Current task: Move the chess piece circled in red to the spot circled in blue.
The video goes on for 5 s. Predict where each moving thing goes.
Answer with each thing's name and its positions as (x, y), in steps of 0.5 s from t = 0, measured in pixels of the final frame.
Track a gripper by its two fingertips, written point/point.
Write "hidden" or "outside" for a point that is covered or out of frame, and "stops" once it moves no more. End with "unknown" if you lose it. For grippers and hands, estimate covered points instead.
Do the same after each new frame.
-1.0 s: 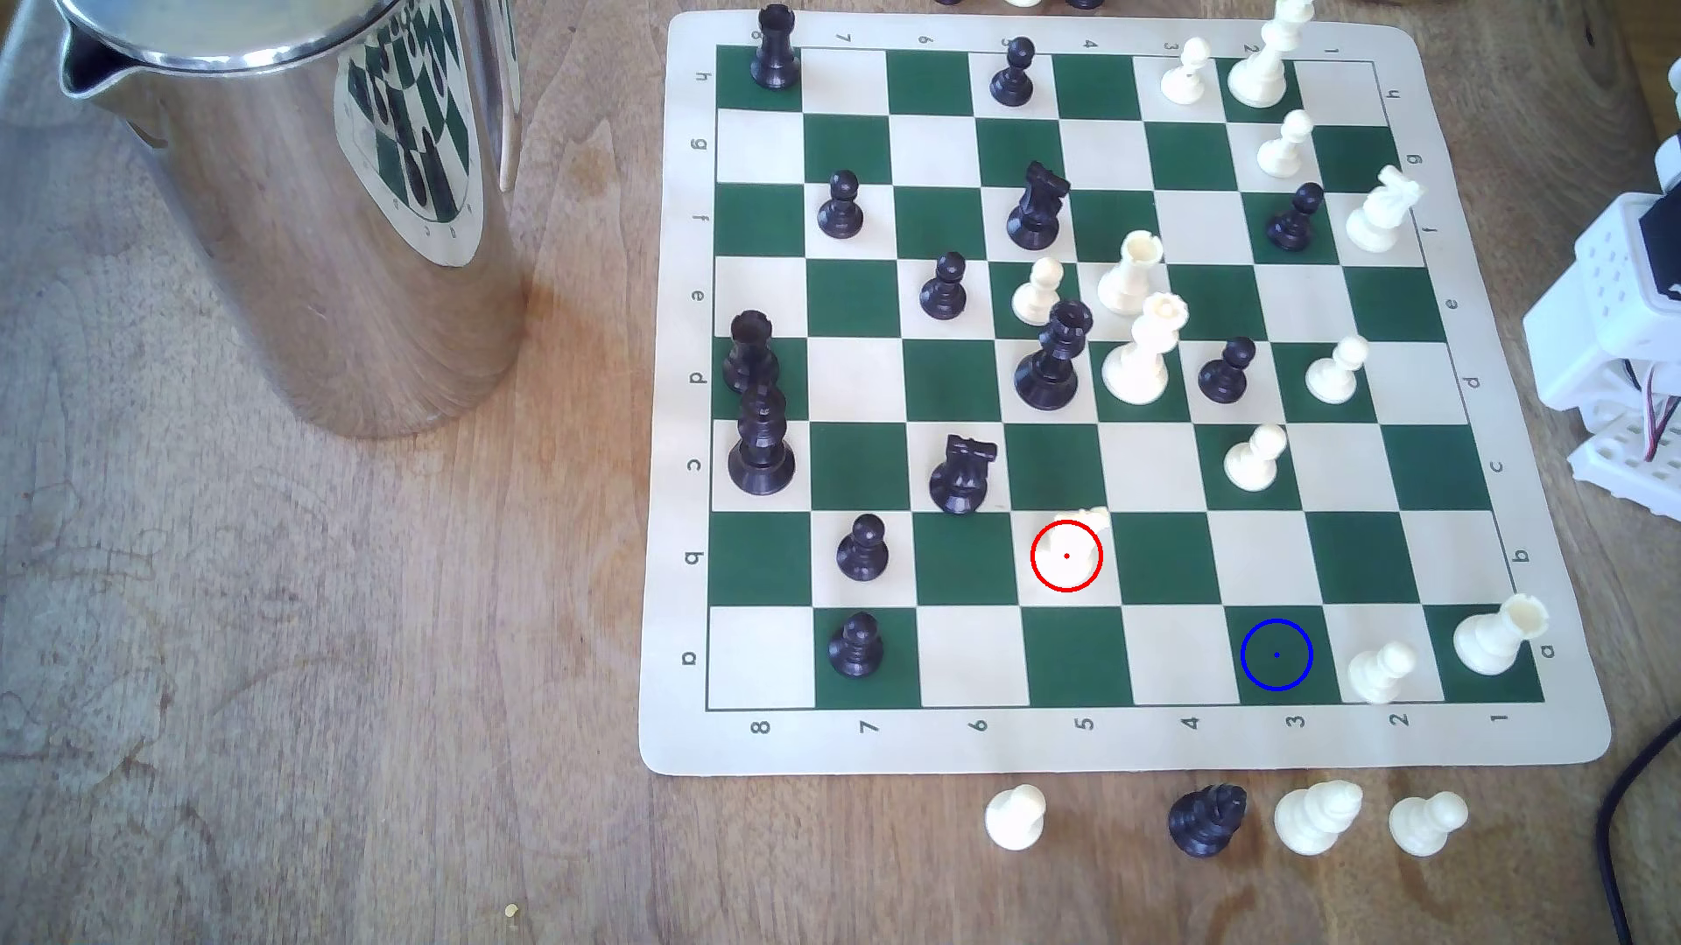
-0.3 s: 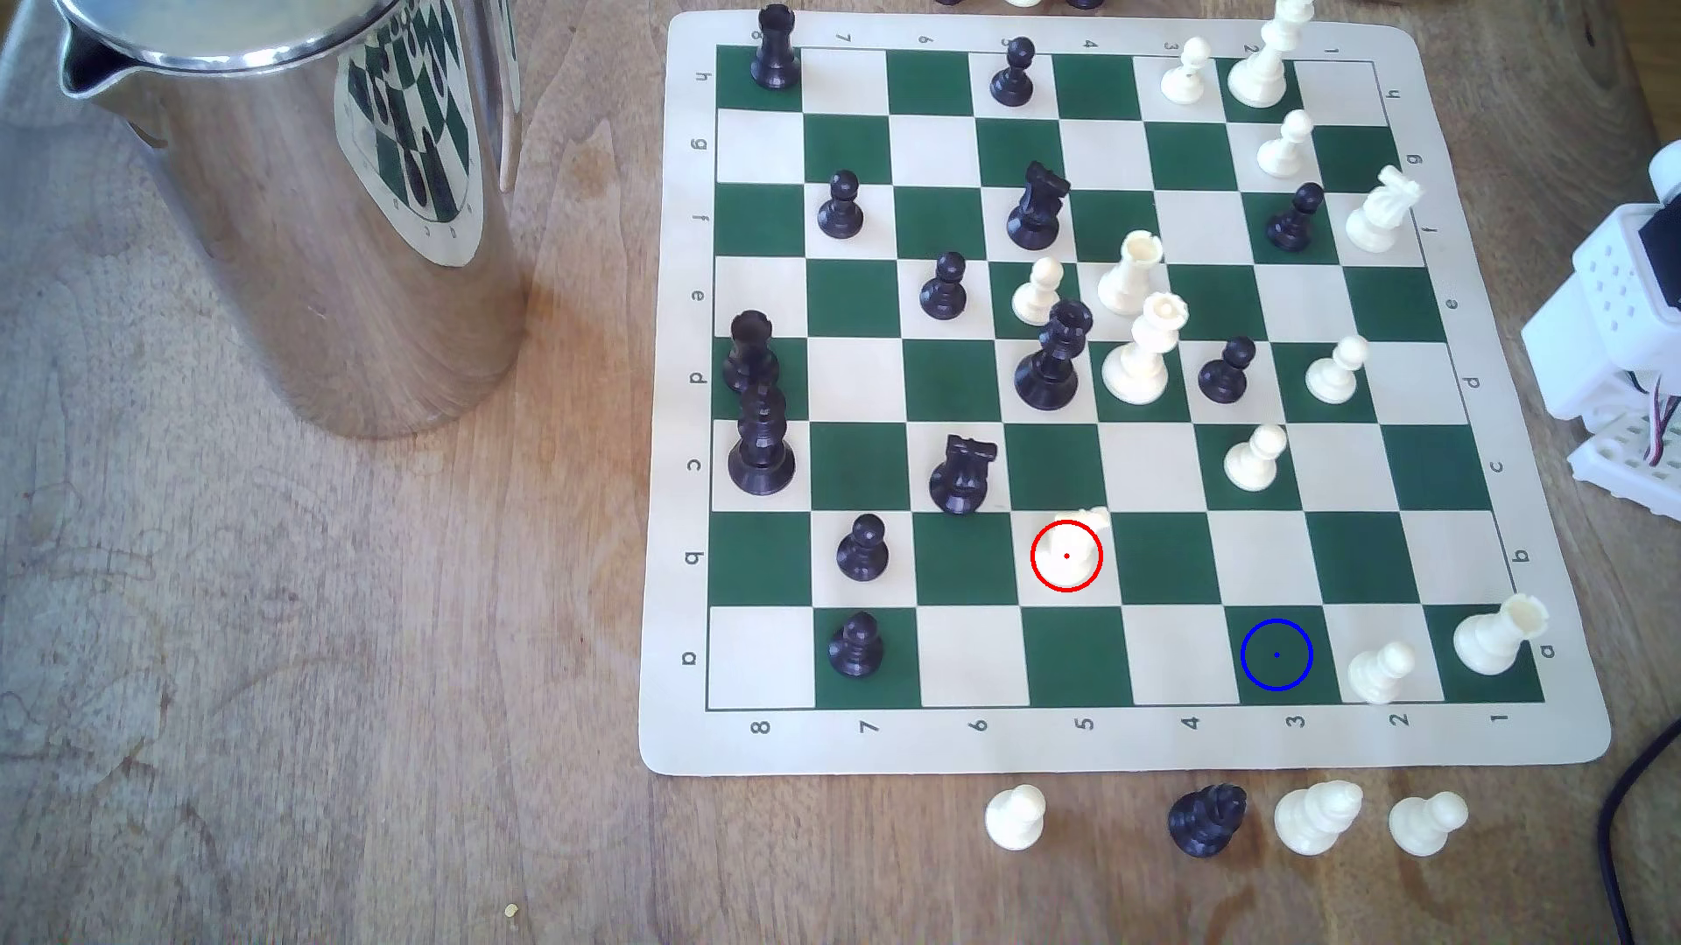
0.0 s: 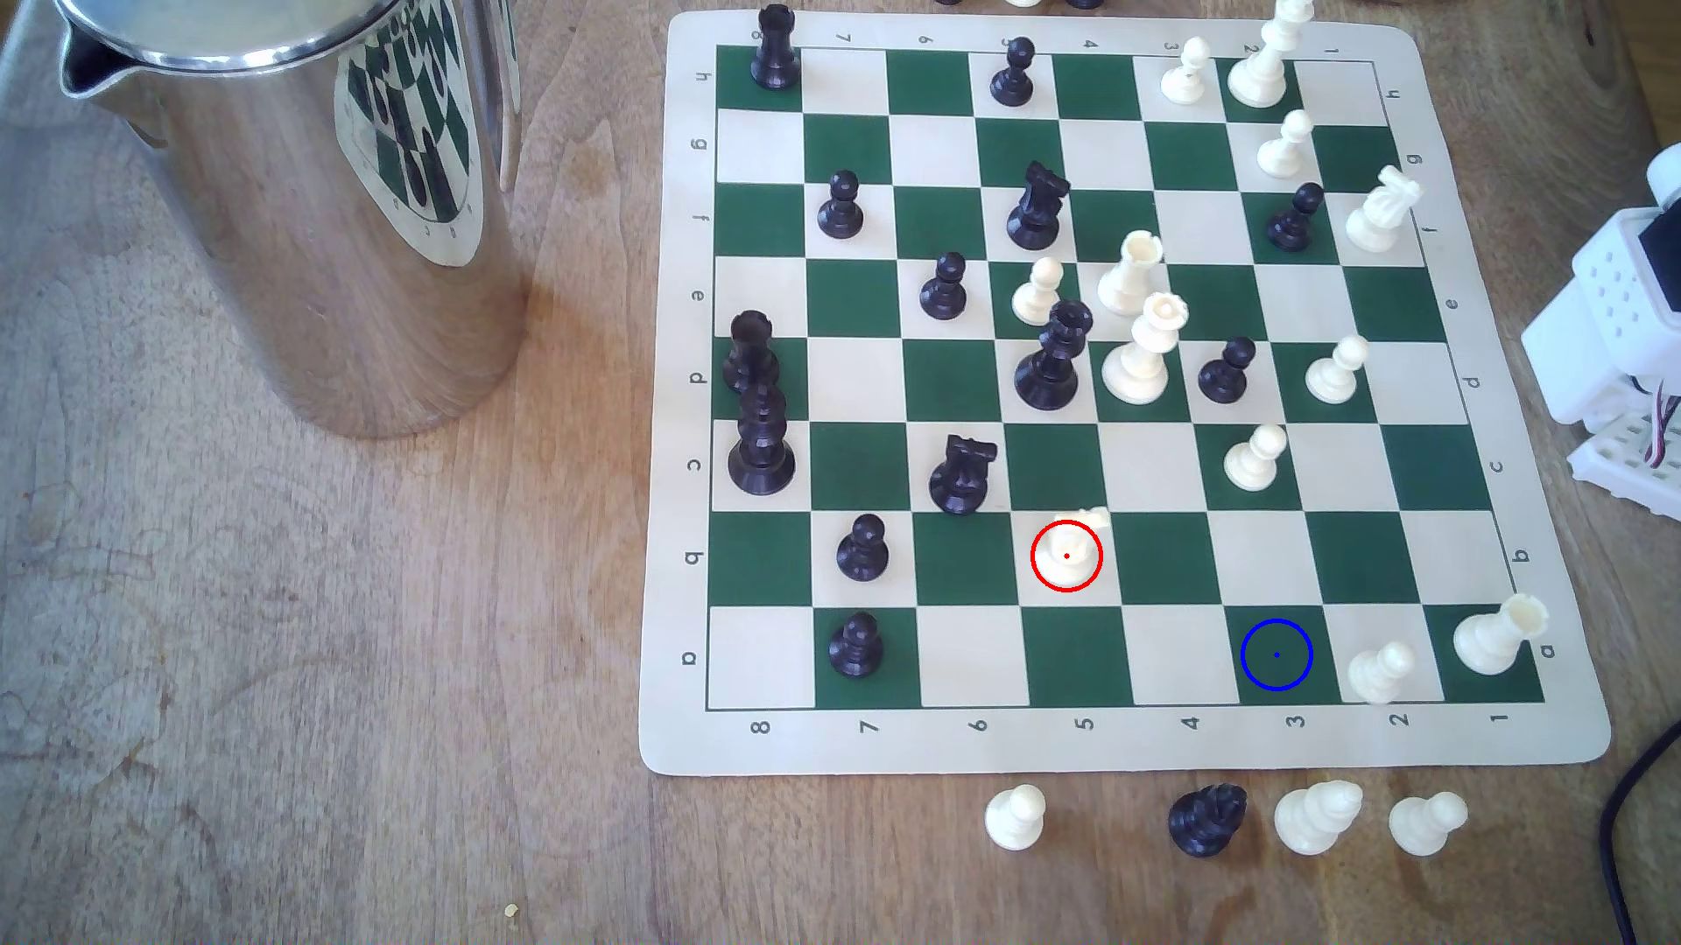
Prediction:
white chess knight: (1074, 541) (1074, 541) (1074, 541) (1074, 541) (1074, 541) (1074, 541) (1074, 541) (1073, 540) (1070, 536) (1070, 531) (1118, 543)
gripper: outside (1337, 41)/(1337, 41) (1168, 214)/(1174, 234) (1166, 363)/(1196, 434) (1126, 411)/(1152, 481) (1090, 451)/(1114, 516) (1070, 498)/(1093, 563) (1059, 514)/(1077, 566) (1050, 520)/(1054, 534) (1058, 519)/(1060, 527) (1132, 482)/(1135, 490)

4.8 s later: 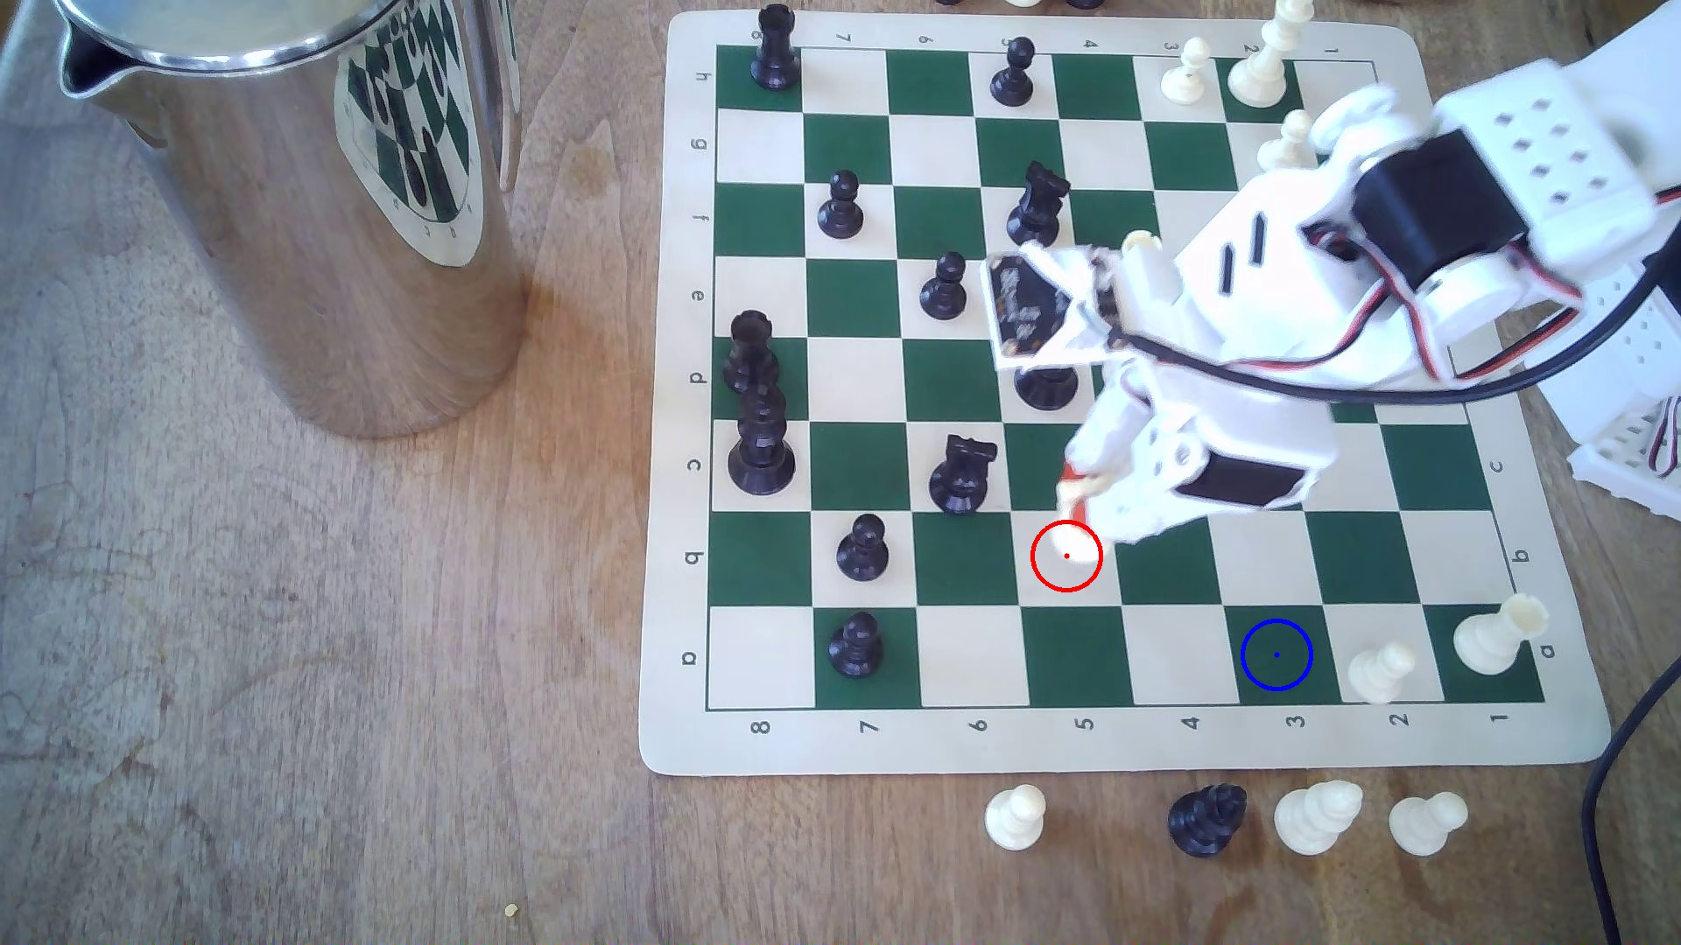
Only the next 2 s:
white chess knight: (1074, 528) (1185, 567) (1295, 606) (1287, 622) (1279, 638)
gripper: (1076, 507)/(1078, 515) (1258, 542)/(1263, 551) (1287, 601)/(1292, 609) (1270, 627)/(1275, 635) (1261, 635)/(1266, 643)

